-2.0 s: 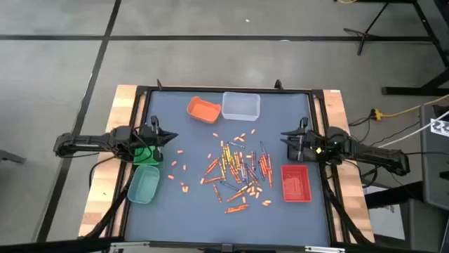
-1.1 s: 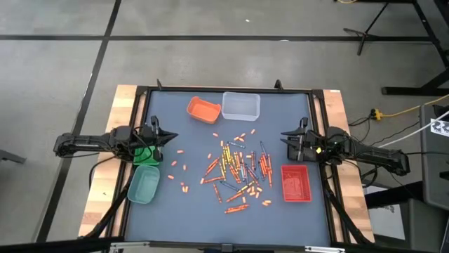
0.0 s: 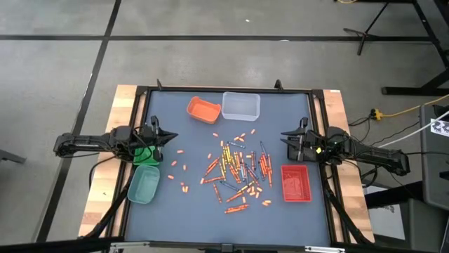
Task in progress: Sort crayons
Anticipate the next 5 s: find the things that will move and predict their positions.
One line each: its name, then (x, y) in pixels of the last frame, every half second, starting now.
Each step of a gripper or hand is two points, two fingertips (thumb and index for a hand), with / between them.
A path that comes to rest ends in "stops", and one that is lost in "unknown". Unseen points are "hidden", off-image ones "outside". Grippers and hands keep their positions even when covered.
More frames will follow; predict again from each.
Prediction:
robot's right gripper: (280, 140)/(281, 134) (281, 138)/(281, 133) (283, 136)/(283, 131) (290, 130)/(290, 120) (271, 128)/(273, 117) (259, 135)/(264, 126) (260, 143)/(266, 135) (261, 148)/(267, 140) (262, 146)/(266, 142) stops

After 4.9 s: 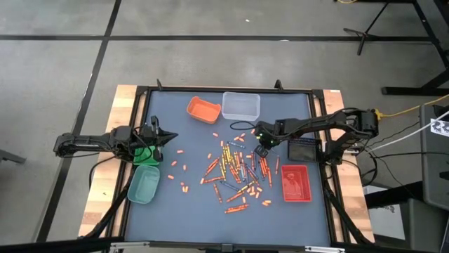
blue crayon: (269, 150) hidden hidden hidden hidden hidden (241, 115) stops
human hand: outside outside outside outside outside (11, 20)/(18, 23) (15, 45)/(23, 48) (33, 123)/(44, 125) (33, 209)/(43, 209) outside outside
robot's left gripper: (178, 135)/(178, 135) (178, 135)/(178, 135) (178, 135)/(178, 135) (178, 135)/(178, 135) (178, 135)/(178, 135) (178, 135)/(178, 135) (178, 135)/(178, 135) (177, 133)/(177, 134) (182, 130)/(183, 134) (207, 147)/(207, 151) (217, 174)/(217, 178)
robot's right gripper: (263, 144)/(263, 144) (262, 143)/(262, 142) (250, 135)/(250, 134) (242, 111)/(243, 110) (243, 99)/(244, 98) (243, 100)/(243, 99) (242, 102)/(244, 98) (242, 103)/(244, 97) (242, 102)/(245, 97) (245, 101)/(248, 96) (249, 111)/(251, 106)

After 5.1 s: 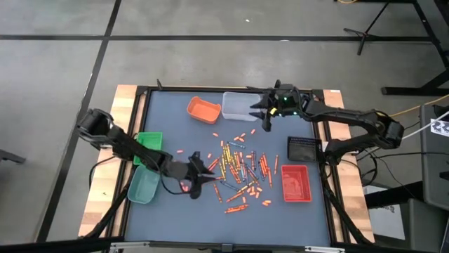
orange crayon: (211, 169) (211, 169) (211, 169) (212, 169) (214, 171) (214, 168) (215, 148) (215, 128) hidden hidden hidden
robot's left gripper: (215, 175)/(216, 179) (208, 170)/(209, 174) (208, 171)/(209, 175) (208, 173)/(209, 176) (208, 173)/(208, 174) (208, 173)/(208, 173) (212, 158)/(212, 158) (211, 131)/(211, 131) (204, 111)/(204, 111) stops
robot's right gripper: (249, 115)/(250, 109) (245, 136)/(245, 129) (245, 149)/(243, 142) (245, 149)/(243, 143) (247, 151)/(245, 144) (253, 147)/(252, 141) (259, 145)/(258, 138) stops

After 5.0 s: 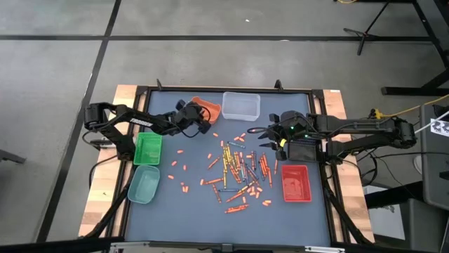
human hand: outside outside outside (352, 26)/(356, 33) (327, 4)/(329, 9) outside outside outside outside outside outside
robot's left gripper: (203, 109)/(205, 111) (211, 122)/(213, 125) (216, 140)/(217, 143) (215, 160)/(216, 164) (212, 165)/(212, 169) (210, 167)/(211, 170) (209, 166)/(210, 169) (209, 166)/(210, 169) (209, 167)/(210, 170) (209, 167)/(210, 169) (211, 166)/(211, 167)

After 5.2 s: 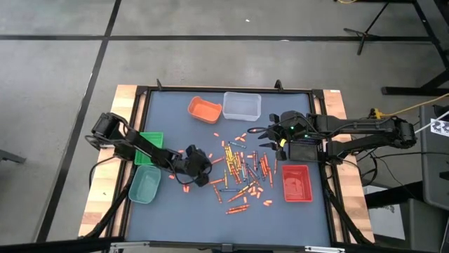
orange crayon: (217, 161) (217, 139) (211, 113) (202, 107) (200, 111) stops
robot's left gripper: (212, 164)/(212, 164) (215, 143)/(216, 144) (208, 113)/(208, 113) (200, 109)/(200, 109) stops
robot's right gripper: (259, 146)/(259, 139) (259, 146)/(258, 139) (259, 146)/(258, 139) (259, 146)/(258, 139) (259, 145)/(258, 139) (257, 145)/(256, 138) (243, 146)/(243, 140) (241, 148)/(241, 142) (241, 150)/(241, 144) stops

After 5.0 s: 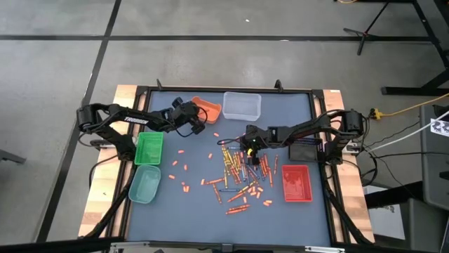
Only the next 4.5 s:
blue crayon: (236, 148) (246, 144) (269, 143) (295, 148) (300, 149) stops
robot's left gripper: (197, 109)/(199, 112) (197, 109)/(199, 112) (198, 109)/(199, 112) (198, 109)/(199, 112) (199, 108)/(201, 110) (212, 109)/(213, 111) (221, 152)/(221, 155) (215, 175)/(214, 179) (210, 181)/(210, 184) (209, 182)/(209, 186)
robot's right gripper: (241, 148)/(241, 147) (248, 144)/(248, 143) (275, 145)/(275, 144) (301, 150)/(301, 149) (308, 151)/(309, 150) stops

